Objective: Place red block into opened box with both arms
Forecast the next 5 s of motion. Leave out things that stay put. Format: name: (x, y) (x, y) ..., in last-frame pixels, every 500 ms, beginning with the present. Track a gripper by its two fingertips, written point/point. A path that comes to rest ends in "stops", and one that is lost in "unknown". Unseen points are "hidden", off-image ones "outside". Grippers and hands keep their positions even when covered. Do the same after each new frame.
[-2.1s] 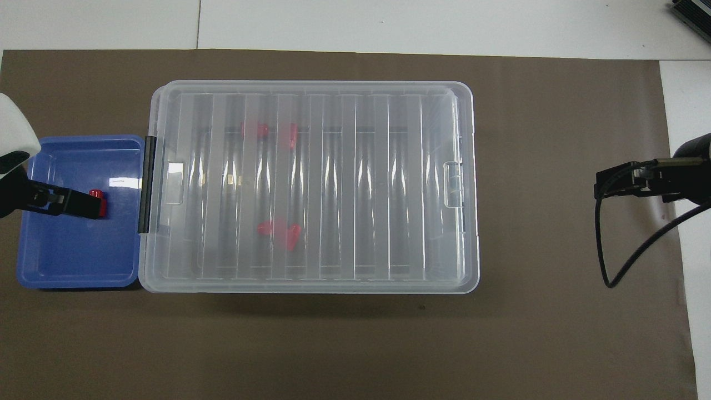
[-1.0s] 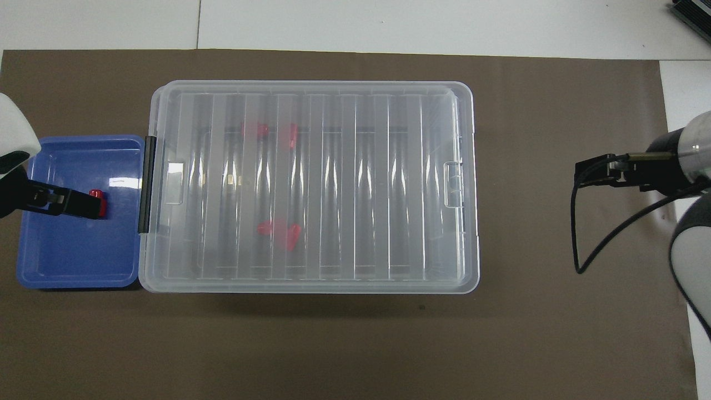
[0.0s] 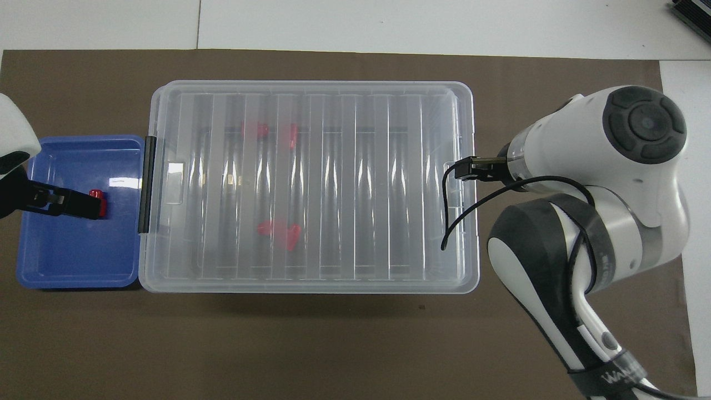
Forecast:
clear plastic lid: (312, 187) (312, 187) (314, 186) (330, 186) (365, 185) (400, 184) (423, 184) (435, 184) stops
red block: (94, 203) (94, 203) (94, 203) (94, 203) (94, 203) (94, 203) (94, 203) (94, 203) (97, 202) (66, 184) (142, 160)
robot's left gripper: (92, 209)/(26, 200) (81, 204)/(15, 196) (56, 188)/outside (74, 211)/(22, 214) (96, 197)/(50, 201) (89, 199)/(45, 200) (103, 206)/(62, 207) (107, 208)/(68, 208) (103, 207)/(88, 207) (74, 193)/(58, 193) (163, 157)/(146, 164)
robot's right gripper: (516, 177)/(467, 175) (509, 181)/(462, 179) (506, 184)/(460, 182) (525, 179)/(480, 176) (563, 171)/(518, 171) (590, 170)/(544, 169) (623, 170)/(578, 171) (630, 171)/(584, 171) (636, 169)/(589, 169) (643, 183)/(590, 182) (668, 188)/(607, 183)

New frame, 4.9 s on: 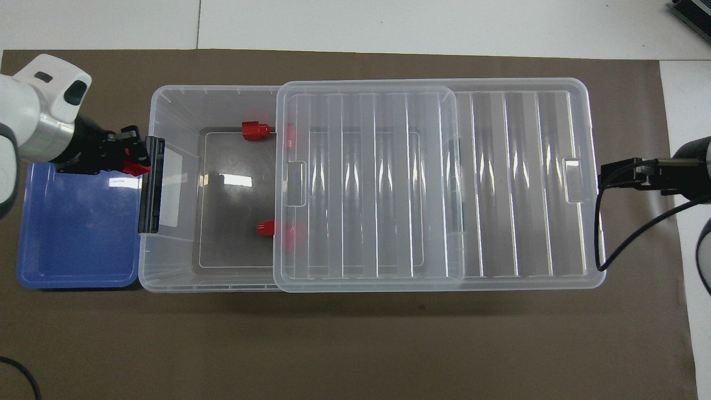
red block: (133, 161) (208, 156) (231, 169) stops
robot's left gripper: (145, 159)/(128, 165) (217, 154)/(202, 161) (238, 170)/(223, 173) (240, 169)/(226, 171) (241, 170)/(227, 173) (248, 172)/(211, 179) (249, 173)/(210, 180) (240, 168)/(200, 176) (235, 169)/(194, 181) (214, 165)/(167, 181) (105, 170)/(46, 176)
robot's right gripper: (663, 188)/(603, 182) (657, 185)/(594, 181) (666, 184)/(602, 178) (666, 186)/(603, 180) (665, 186)/(603, 180) (665, 186)/(602, 180) (665, 186)/(602, 180) (665, 186)/(602, 180) (673, 187)/(610, 179) (650, 172)/(626, 169) (644, 158)/(644, 158)

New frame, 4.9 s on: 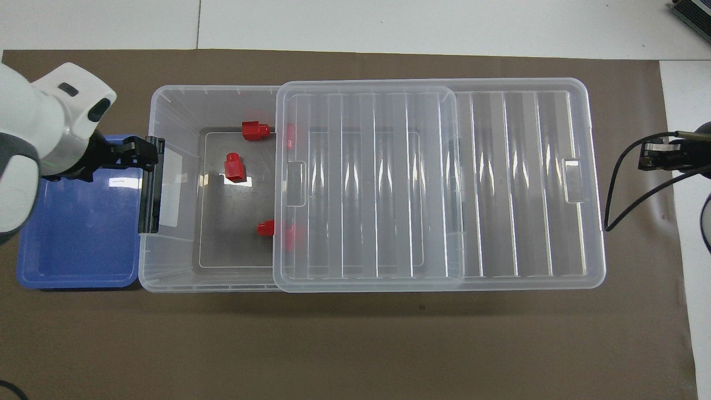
clear plastic lid: (435, 184) (435, 184) (432, 185) (414, 186) (388, 187) (352, 187) (325, 187) (312, 187) stops
robot's left gripper: (146, 164)/(91, 174) (34, 185)/outside (42, 187)/outside (73, 187)/(15, 174) (126, 185)/(70, 164) (127, 185)/(72, 164) (127, 184)/(72, 162) (121, 182)/(66, 162) (123, 180)/(68, 159) (127, 179)/(72, 157) (98, 176)/(40, 159)
robot's right gripper: (644, 163)/(644, 162) (629, 153)/(628, 153) (608, 154)/(607, 154) (577, 158)/(577, 158) (546, 162)/(546, 162) (512, 174)/(512, 174) (491, 179)/(491, 179) (478, 183)/(478, 183) (478, 183)/(478, 183) (504, 178)/(504, 178) (559, 175)/(539, 177)

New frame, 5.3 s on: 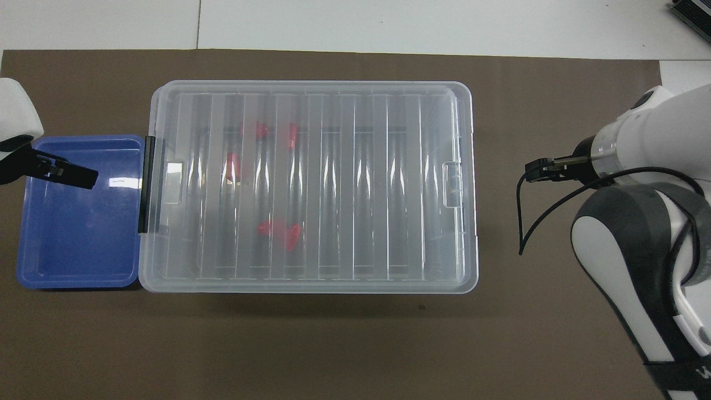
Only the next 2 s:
robot's left gripper: (89, 176)/(31, 160) (92, 176)/(34, 159) (91, 174)/(33, 157) (63, 171)/outside (63, 171)/outside
robot's right gripper: (574, 173)/(532, 175) (619, 166)/(563, 164) (703, 177)/(638, 170) (691, 184)/(626, 178) (679, 184)/(614, 179)

